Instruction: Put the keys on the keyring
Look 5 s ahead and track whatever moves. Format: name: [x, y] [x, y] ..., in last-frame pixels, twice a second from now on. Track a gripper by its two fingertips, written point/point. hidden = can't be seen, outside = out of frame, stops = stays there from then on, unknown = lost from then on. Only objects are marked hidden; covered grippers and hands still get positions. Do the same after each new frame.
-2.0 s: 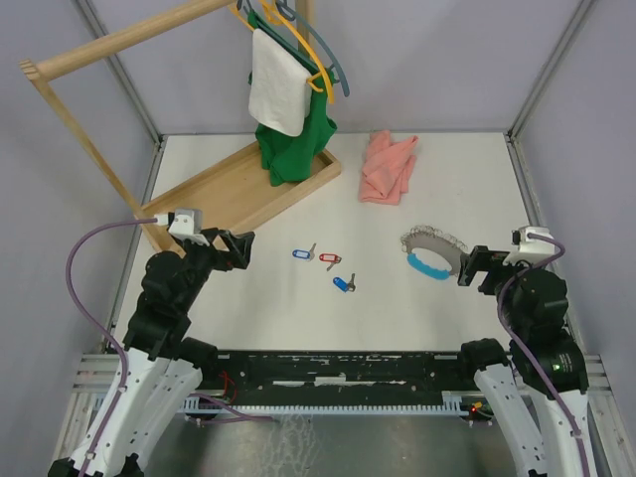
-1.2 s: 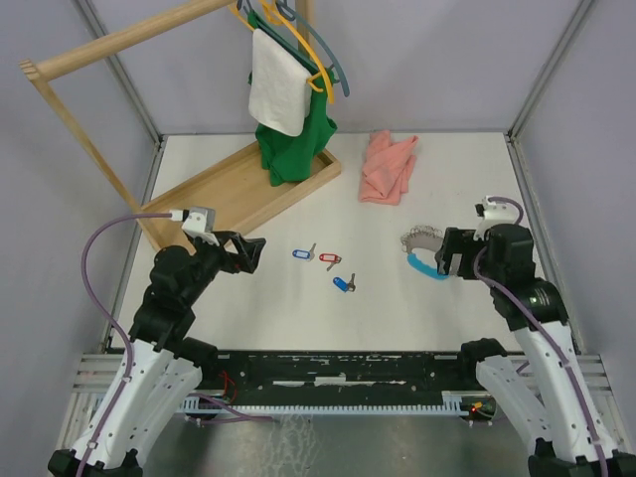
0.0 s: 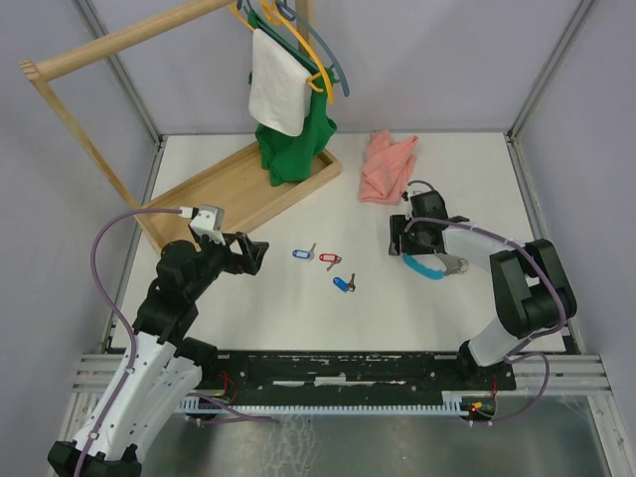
large keyring with blue handle: [431, 253] [404, 256] [402, 256] [402, 256] [402, 256] [401, 259] [406, 259] [394, 256] [374, 246] [366, 245] [364, 248]
robot's left gripper: [236, 236]/[266, 243] [237, 236]/[267, 243] [240, 237]/[270, 245] [240, 237]/[269, 245] [240, 239]/[269, 247] [240, 240]/[269, 247] [249, 241]/[277, 250] [284, 239]/[306, 245] [324, 227]/[342, 238] [339, 223]/[348, 240] [348, 232]/[354, 249]
robot's right gripper: [391, 252]/[411, 251] [362, 249]/[384, 246] [403, 265]/[431, 266] [415, 265]/[435, 273] [421, 267]/[430, 272] [429, 267]/[429, 267] [431, 237]/[431, 237] [393, 229]/[393, 229] [375, 231]/[375, 231] [370, 240]/[370, 240] [368, 242]/[368, 242]

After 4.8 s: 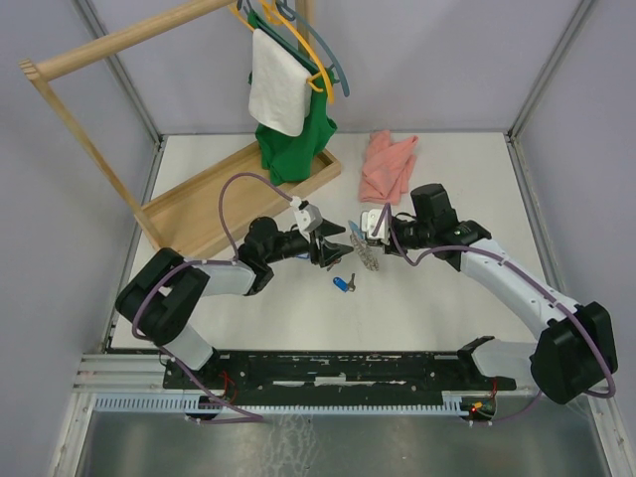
large keyring with blue handle: [364, 246] [363, 251] [363, 254] [363, 254] [361, 256] [359, 255] [359, 255] [359, 256] [359, 257] [365, 258] [364, 260]
robot's left gripper: [346, 230]/[353, 248] [353, 240]/[356, 252] [360, 240]/[361, 247] [363, 246]/[363, 246] [360, 247]/[360, 247] [360, 244]/[360, 244] [360, 244]/[360, 244] [359, 245]/[359, 245] [359, 246]/[359, 249] [359, 243]/[360, 250] [368, 246]/[368, 253]
robot's right gripper: [369, 242]/[369, 242] [367, 243]/[367, 243] [366, 244]/[366, 244] [365, 245]/[365, 245] [368, 243]/[371, 229] [369, 240]/[376, 227] [363, 245]/[368, 230] [361, 245]/[363, 239] [365, 246]/[365, 246] [372, 249]/[372, 249] [373, 252]/[373, 252]

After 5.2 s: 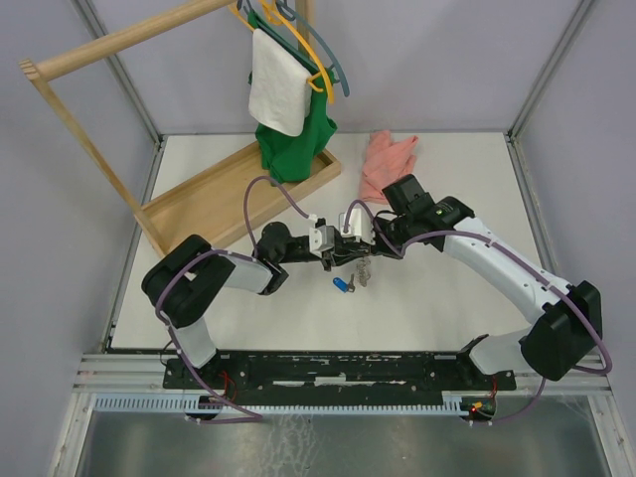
large keyring with blue handle: [364, 260] [370, 257] [364, 253] [364, 256] [364, 256] [364, 256] [362, 257] [357, 258] [361, 258] [374, 256] [376, 245]
robot's left gripper: [369, 248]/[369, 252] [368, 250]/[368, 250] [360, 245]/[360, 245] [360, 248]/[360, 248] [360, 248]/[360, 248] [360, 248]/[360, 248] [360, 247]/[360, 247] [360, 246]/[360, 246] [359, 246]/[360, 253] [343, 242]/[347, 252] [336, 254]/[341, 262]
robot's right gripper: [372, 252]/[372, 252] [372, 252]/[372, 250] [374, 250]/[375, 243] [365, 244]/[365, 237] [365, 247]/[366, 240] [364, 250]/[364, 244] [362, 250]/[362, 245] [360, 248]/[360, 247] [368, 249]/[368, 249] [383, 246]/[383, 246] [388, 240]/[388, 240]

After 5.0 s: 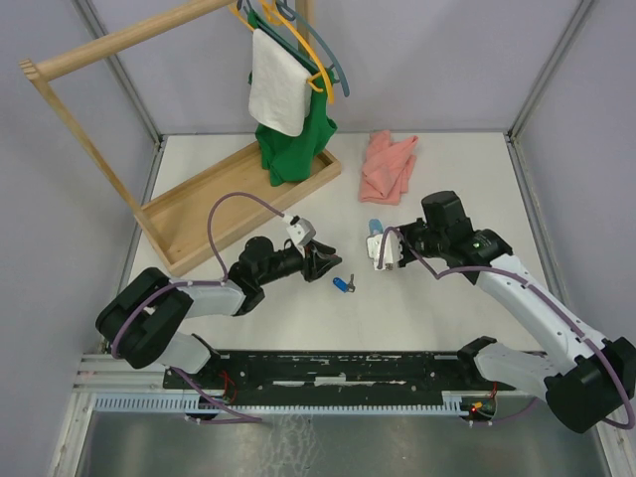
key with solid blue tag: [344, 283] [344, 283] [344, 283] [344, 283] [344, 283] [346, 283] hidden hidden [327, 285] stops
robot's left gripper: [336, 251]/[341, 259] [336, 269]/[342, 277] [343, 279]/[349, 284] [341, 286]/[347, 291] [343, 290]/[346, 293] [342, 290]/[342, 290] [329, 292]/[329, 292] [322, 291]/[323, 292] [313, 286]/[322, 291] [319, 289]/[326, 293] [324, 288]/[328, 290]
robot's right gripper: [389, 237]/[389, 237] [384, 257]/[384, 257] stops

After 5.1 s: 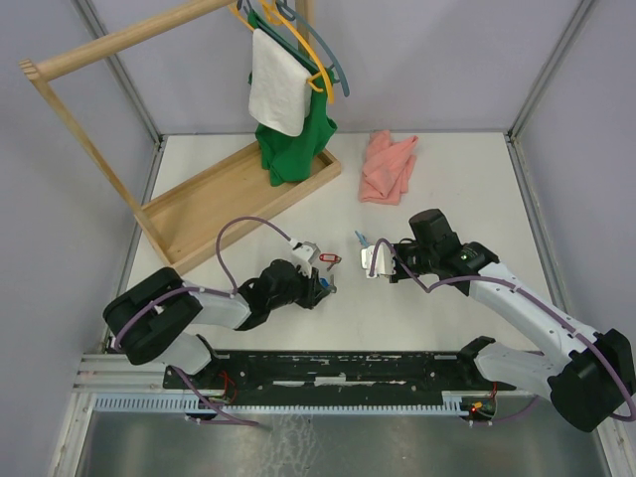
robot's left gripper: [324, 289]/[328, 291] [326, 289]/[326, 289] [316, 289]/[316, 289] [311, 288]/[314, 289] [309, 286]/[318, 289] [308, 290]/[315, 292] [312, 290]/[317, 292] [316, 288]/[320, 290] [317, 287]/[317, 287] [314, 283]/[314, 283] [304, 290]/[305, 291]

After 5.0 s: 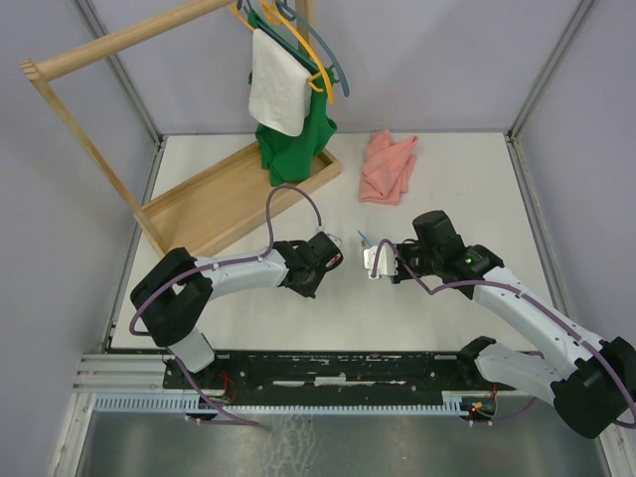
key with solid blue tag: hidden hidden [307, 281] [307, 281] [309, 281] [309, 280] [313, 278] [336, 277] [347, 275] [353, 271] [354, 269]
robot's left gripper: [305, 290]/[305, 290] [300, 286]/[309, 289] [299, 290]/[305, 292] [303, 287]/[308, 289] [307, 286]/[309, 287] [309, 285]/[309, 285] [320, 273]/[320, 273] [343, 269]/[343, 269] [353, 272]/[353, 272] [357, 267]/[357, 267] [359, 265]/[359, 265]
robot's right gripper: [387, 261]/[387, 261] [387, 261]/[387, 261] [387, 261]/[387, 261] [387, 261]/[387, 261] [387, 261]/[387, 261] [387, 261]/[387, 261] [387, 261]/[387, 261] [382, 259]/[382, 259] [377, 258]/[377, 258] [372, 263]/[372, 263] [372, 263]/[372, 263]

